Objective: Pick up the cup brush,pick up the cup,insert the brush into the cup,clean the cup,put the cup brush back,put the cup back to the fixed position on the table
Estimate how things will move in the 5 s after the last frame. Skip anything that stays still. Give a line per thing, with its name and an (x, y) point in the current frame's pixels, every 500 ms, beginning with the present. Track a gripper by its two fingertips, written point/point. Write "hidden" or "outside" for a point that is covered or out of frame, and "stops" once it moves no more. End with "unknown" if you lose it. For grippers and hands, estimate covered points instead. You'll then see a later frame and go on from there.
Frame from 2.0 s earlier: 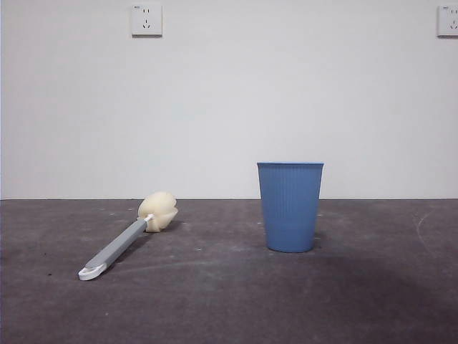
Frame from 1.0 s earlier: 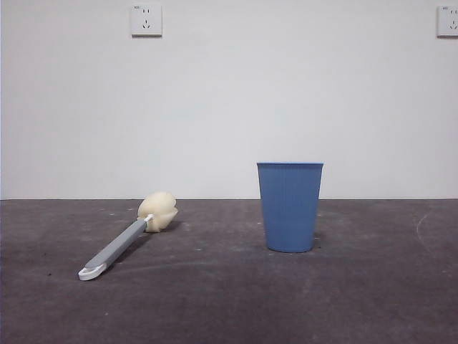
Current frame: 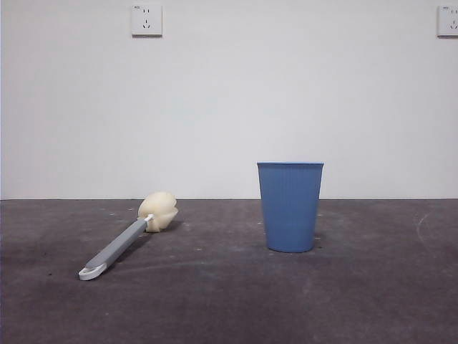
cup brush with grey handle and cream sponge head: (131, 234) (131, 234) (131, 234) (131, 234) (131, 234) (136, 230) (134, 184) (129, 97) (109, 74) stops
left gripper: outside (52, 116)/(117, 87) (64, 201)/(135, 203) (70, 235)/(144, 246) (81, 252)/(137, 260) (98, 251)/(116, 260) (93, 203)/(112, 211) (76, 114)/(95, 118) (36, 93)/(54, 86) (33, 91)/(49, 85) (33, 91)/(49, 85)
right gripper: outside outside outside outside outside outside outside (386, 59)/(441, 119) (322, 177)/(375, 207) (275, 211)/(327, 224) (258, 226)/(305, 232)

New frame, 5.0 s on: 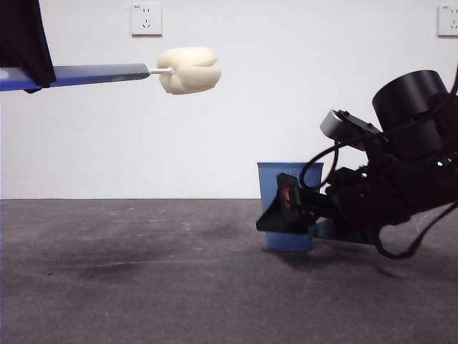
cup brush with grey handle and cream sponge head: (108, 72) (108, 73) (110, 78) (122, 99) (139, 134) (153, 147) (153, 170) (142, 158) (166, 168) (126, 170) (95, 144)
blue ribbed cup: (290, 206) (292, 203) (306, 184) (339, 152) (354, 150) (331, 147) (310, 154) (305, 154) (301, 153) (302, 151) (307, 128)
left gripper: (33, 91)/(49, 85) (31, 92)/(48, 86) (18, 96)/(34, 92) (0, 115)/(10, 113) (9, 145)/(16, 147) (26, 160)/(37, 165) (26, 187)/(37, 192) (7, 169)/(13, 172) (50, 183)/(59, 188) (0, 202)/(2, 206) outside
right gripper: (258, 226)/(304, 232) (260, 213)/(301, 220) (280, 205)/(318, 206) (334, 190)/(356, 177) (373, 195)/(364, 173) (361, 193)/(337, 170) (346, 200)/(319, 175) (341, 201)/(313, 175) (335, 202)/(308, 176) (333, 201)/(310, 175) (321, 176)/(321, 153)

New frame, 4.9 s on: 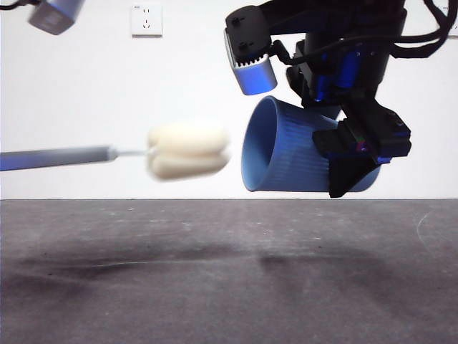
cup brush with grey handle and cream sponge head: (89, 156) (109, 118) (118, 163) (127, 226) (128, 234) (128, 239) stops
blue ribbed cup: (308, 147) (305, 78) (342, 0) (348, 0) (354, 0) (344, 1) (313, 70) (310, 160) (312, 200) (316, 206) (317, 207)
left gripper: outside (45, 144)/(60, 151) (79, 190)/(98, 194) (90, 253)/(111, 258) (89, 261)/(130, 259) (75, 266)/(148, 247) (80, 96)/(140, 62) outside outside outside outside
right gripper: (334, 196)/(318, 172) (288, 125)/(331, 107) outside outside outside outside (278, 103)/(336, 100) (281, 184)/(331, 181) (285, 220)/(331, 218) (282, 240)/(340, 236) (305, 229)/(376, 232)

